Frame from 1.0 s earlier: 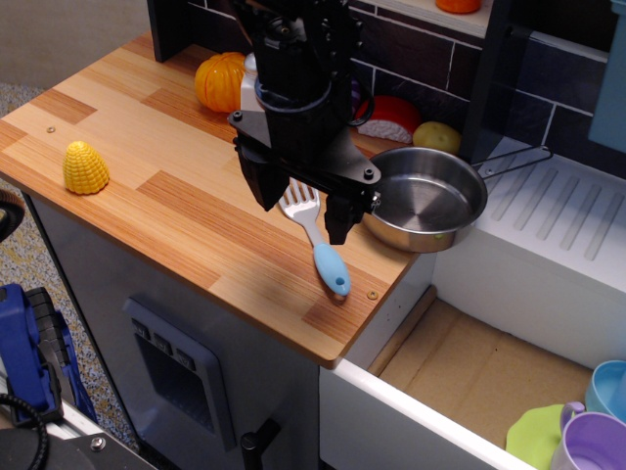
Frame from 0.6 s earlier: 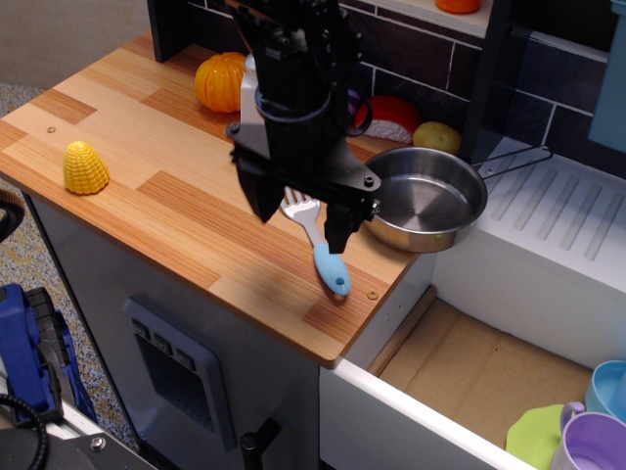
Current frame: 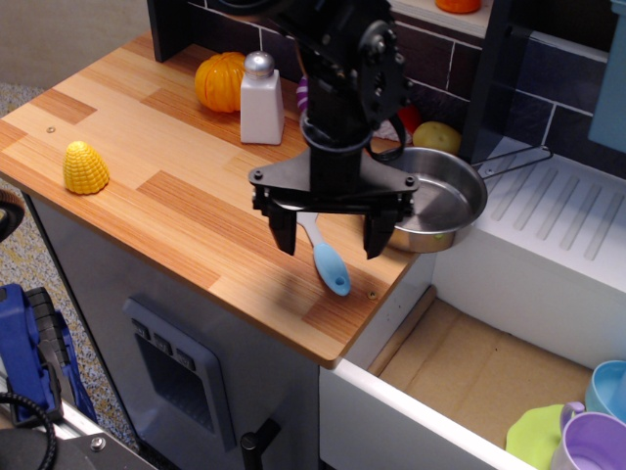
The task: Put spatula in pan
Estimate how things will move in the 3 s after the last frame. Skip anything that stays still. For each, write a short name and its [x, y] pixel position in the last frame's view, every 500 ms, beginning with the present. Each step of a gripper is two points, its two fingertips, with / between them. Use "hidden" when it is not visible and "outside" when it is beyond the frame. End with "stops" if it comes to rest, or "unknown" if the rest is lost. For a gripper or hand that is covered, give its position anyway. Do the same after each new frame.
white spatula with blue handle: [311, 228] [311, 228] [310, 229] [324, 232] [326, 204] [373, 195] [420, 187]
black gripper: [291, 255]/[370, 258] [303, 273]/[374, 273] [306, 284]/[351, 282] [309, 286]/[346, 289] [307, 262]/[344, 269] [340, 249]/[379, 257] [374, 235]/[413, 245]

